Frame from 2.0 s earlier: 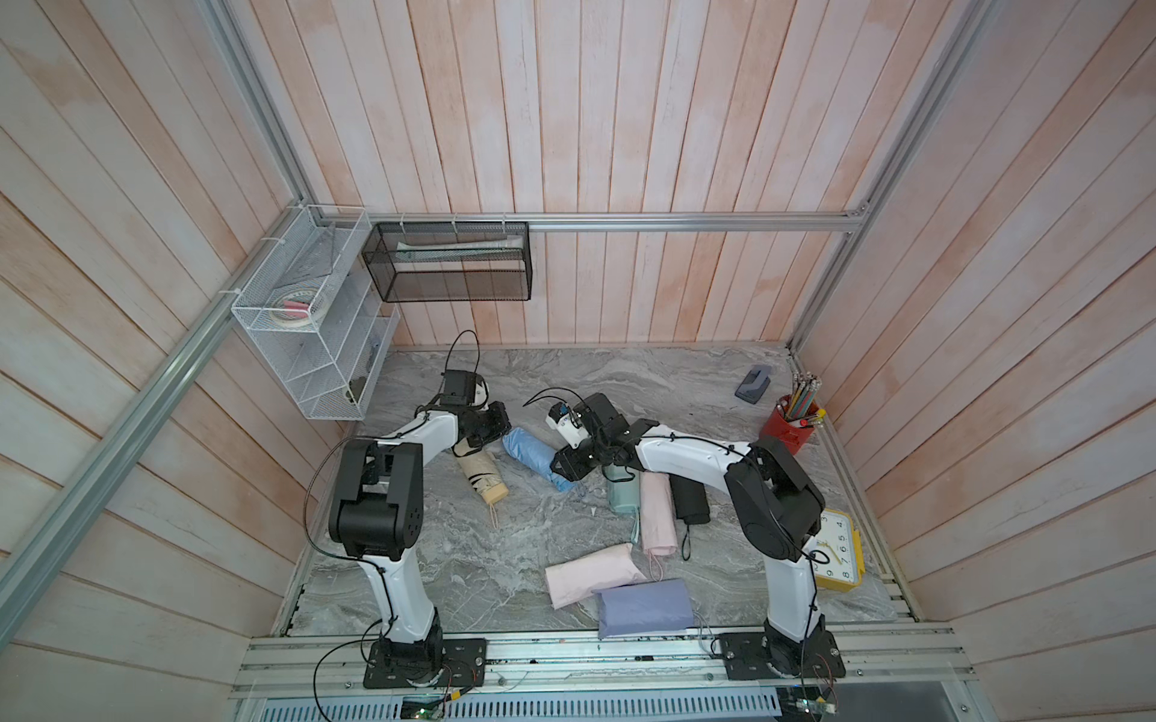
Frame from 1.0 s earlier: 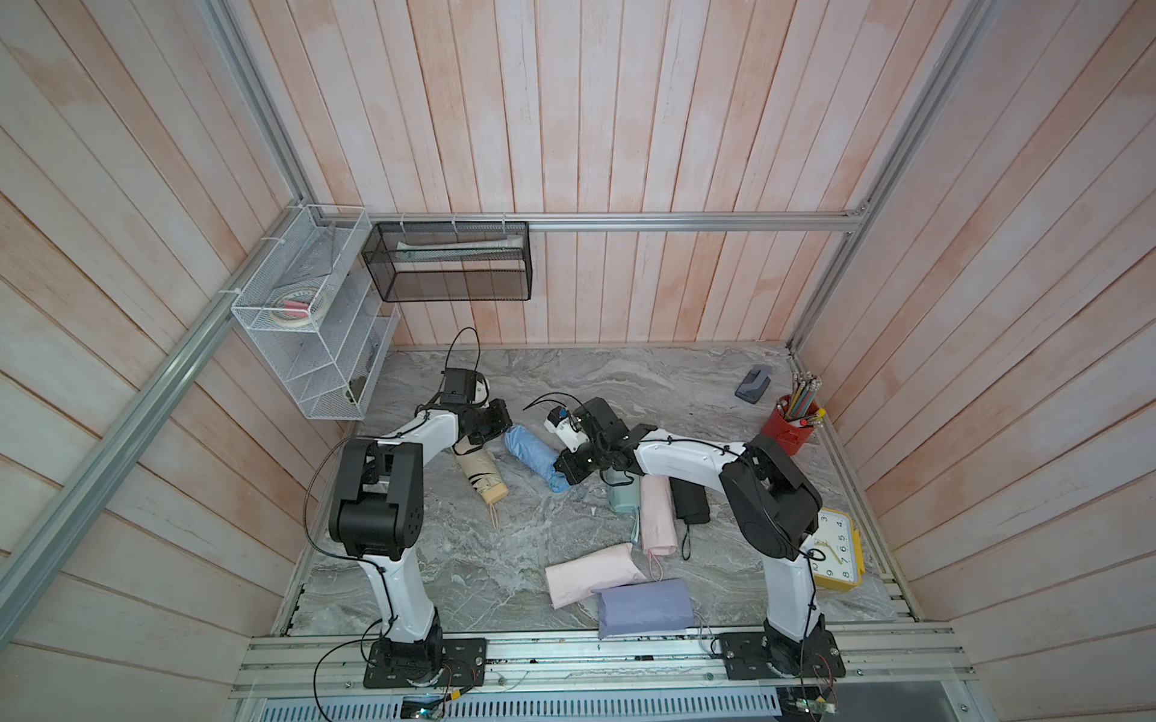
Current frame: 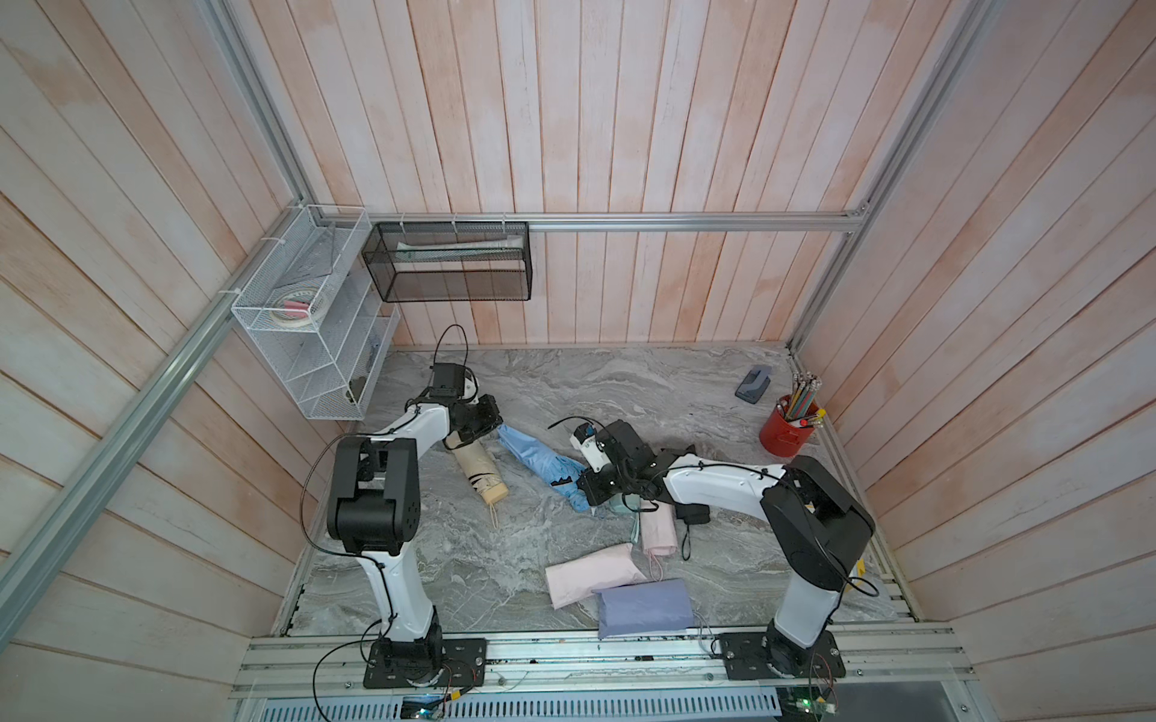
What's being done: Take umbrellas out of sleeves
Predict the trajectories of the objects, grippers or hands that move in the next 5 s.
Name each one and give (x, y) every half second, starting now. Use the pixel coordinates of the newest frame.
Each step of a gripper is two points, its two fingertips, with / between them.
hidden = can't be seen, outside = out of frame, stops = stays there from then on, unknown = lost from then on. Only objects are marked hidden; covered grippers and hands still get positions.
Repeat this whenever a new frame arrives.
blue folded umbrella: (556, 475) (556, 475) (556, 475) (556, 475) (556, 475) (549, 469) (536, 465) stops
blue umbrella sleeve: (531, 453) (529, 449) (526, 444) (508, 421) (508, 413) stops
robot's left gripper: (502, 421)/(502, 421) (499, 416)/(499, 416) (498, 409)/(498, 409) (487, 388)/(487, 388) (483, 382)/(484, 382) (469, 392)/(486, 380) (474, 398)/(491, 387) (487, 413)/(504, 402) (521, 421)/(539, 413) (562, 425)/(580, 420) (571, 427)/(589, 423)
robot's right gripper: (578, 484)/(578, 484) (578, 485)/(579, 485) (578, 485)/(579, 485) (578, 485)/(579, 485) (577, 484)/(577, 483) (565, 481)/(566, 481) (548, 476)/(549, 476) (547, 476)/(554, 473) (597, 462)/(609, 458) (614, 470)/(628, 467) (607, 459)/(621, 457)

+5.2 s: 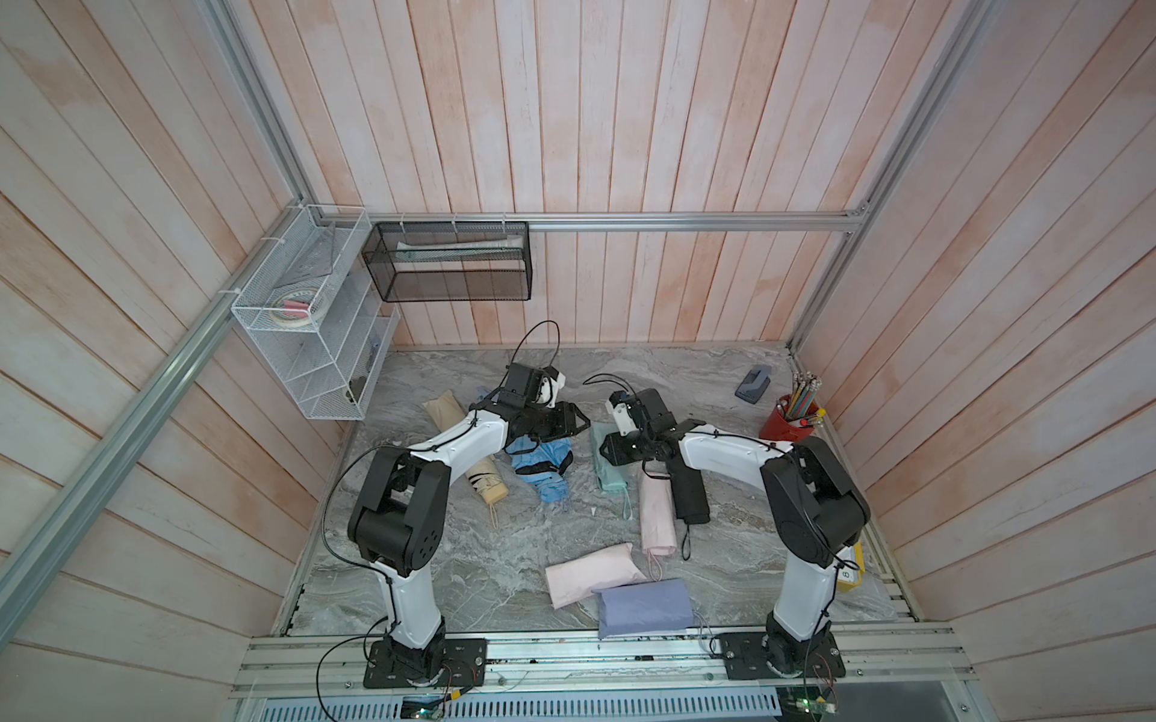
robot's right gripper: (600, 451)/(612, 448) (605, 447)/(617, 442) (612, 498)/(625, 493) (617, 498)/(627, 495) (618, 508)/(624, 506) (627, 505)/(627, 505) (633, 497)/(633, 497) stops

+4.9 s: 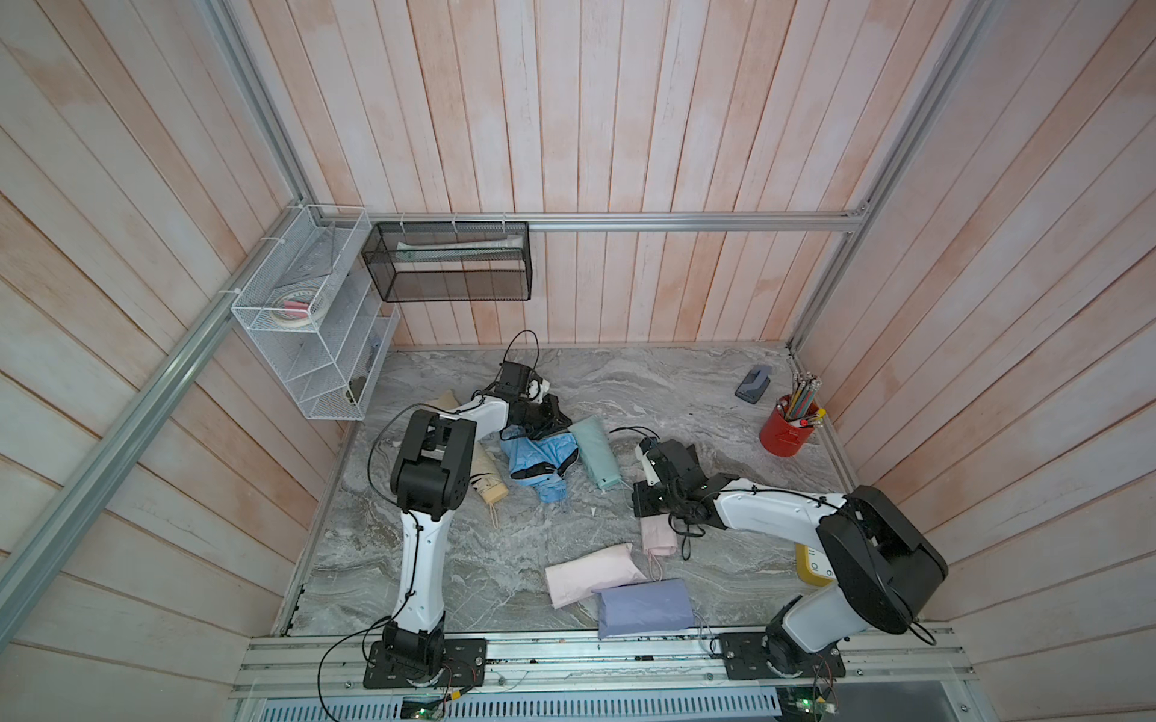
robot's left gripper: (571, 423)/(571, 423) (568, 422)/(568, 422) (566, 414)/(566, 414) (561, 411)/(570, 404) (581, 381)/(595, 380) (572, 415)/(588, 416) (581, 421)/(582, 421) (581, 411)/(581, 411) (579, 409)/(579, 409) (576, 407)/(576, 407) (572, 401)/(573, 401)

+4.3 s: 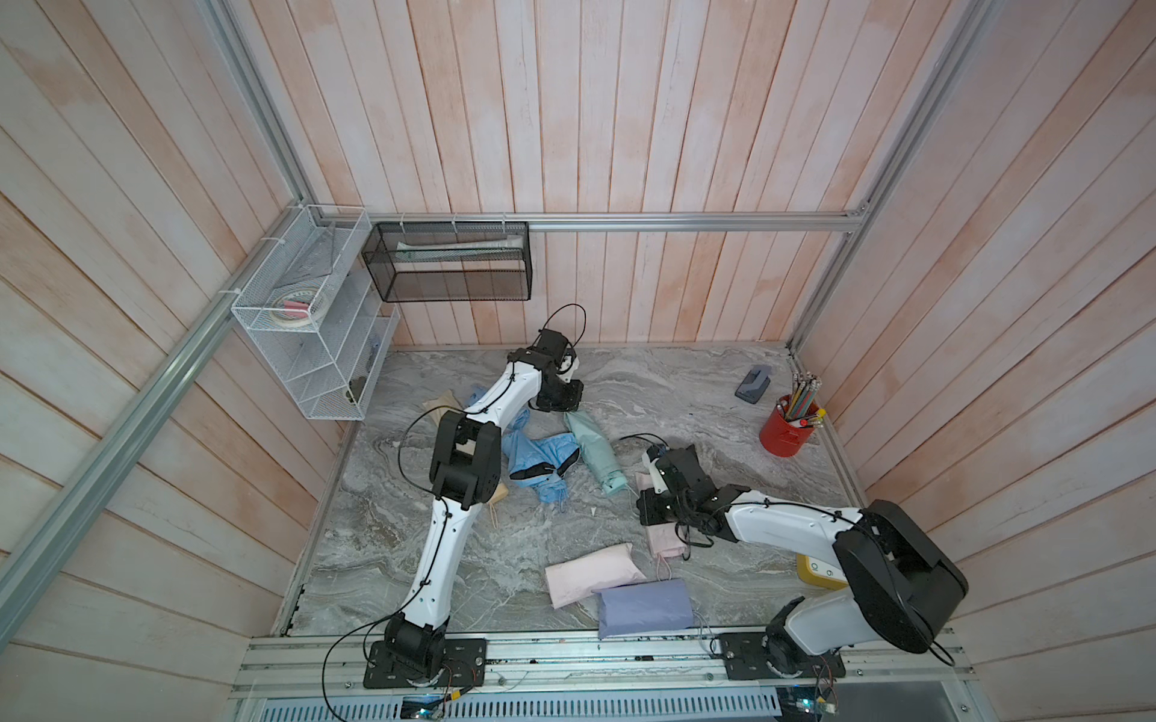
mint green umbrella sleeve: (591, 444) (589, 441) (588, 438) (585, 433) (581, 426) (575, 418) (565, 408) stops
robot's left gripper: (576, 407)/(577, 407) (573, 405)/(574, 405) (572, 400)/(572, 400) (568, 393)/(568, 393) (565, 388)/(565, 388) (558, 383)/(558, 383) (549, 376)/(549, 376) (538, 378)/(553, 376) (543, 379)/(559, 376) (550, 427)/(565, 423) (567, 422)/(583, 419)
robot's right gripper: (638, 504)/(638, 504) (635, 505)/(636, 505) (634, 505)/(634, 505) (634, 505)/(634, 505) (634, 506)/(635, 506) (635, 506)/(635, 506) (635, 507)/(635, 507) (631, 503)/(634, 503) (616, 478)/(629, 476) (603, 472)/(616, 470) (594, 464)/(607, 462)

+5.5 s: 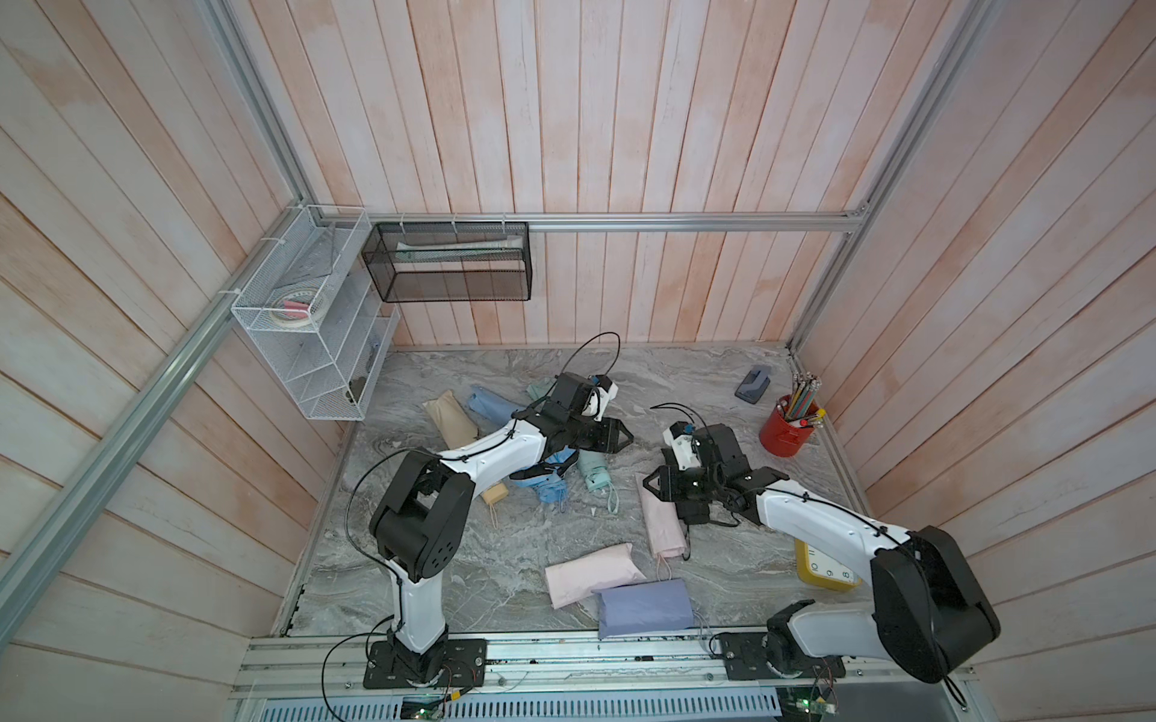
pink umbrella in sleeve: (661, 514) (660, 512) (650, 479) (644, 463) stops
robot's left gripper: (617, 438)/(633, 440) (623, 448)/(639, 451) (608, 441)/(624, 443) (601, 438)/(617, 439) (599, 435)/(615, 436) (598, 437)/(614, 438) (597, 436)/(613, 437) (597, 436)/(613, 437) (598, 436)/(614, 437) (609, 424)/(624, 424) (602, 401)/(615, 402)
robot's right gripper: (644, 483)/(658, 483) (644, 499)/(659, 499) (632, 458)/(646, 458) (633, 447)/(647, 446) (634, 496)/(648, 494) (637, 506)/(652, 504) (639, 505)/(654, 503) (636, 507)/(649, 505) (650, 505)/(650, 505) stops

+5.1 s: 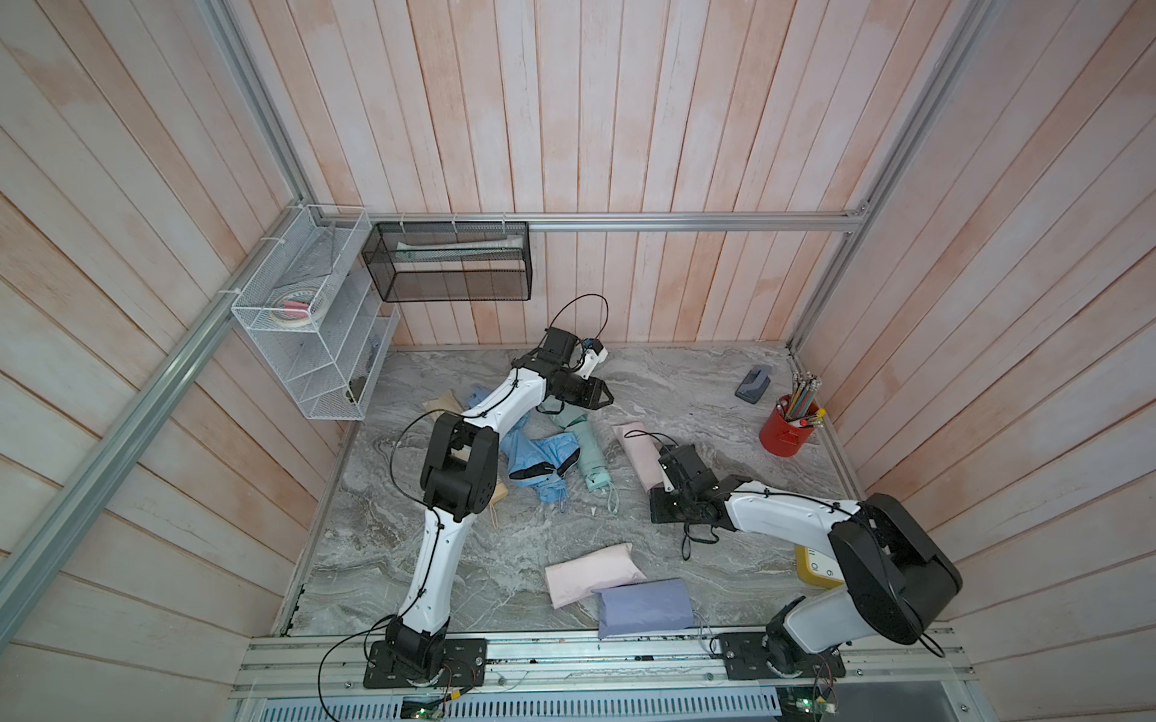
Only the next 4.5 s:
robot's left gripper: (600, 398)/(612, 401) (601, 393)/(611, 408) (613, 417)/(621, 434) (609, 422)/(614, 438) (609, 423)/(614, 439) (615, 427)/(618, 437) (612, 433)/(612, 433) (610, 429)/(610, 429) (607, 424)/(607, 424) (606, 421)/(607, 421)

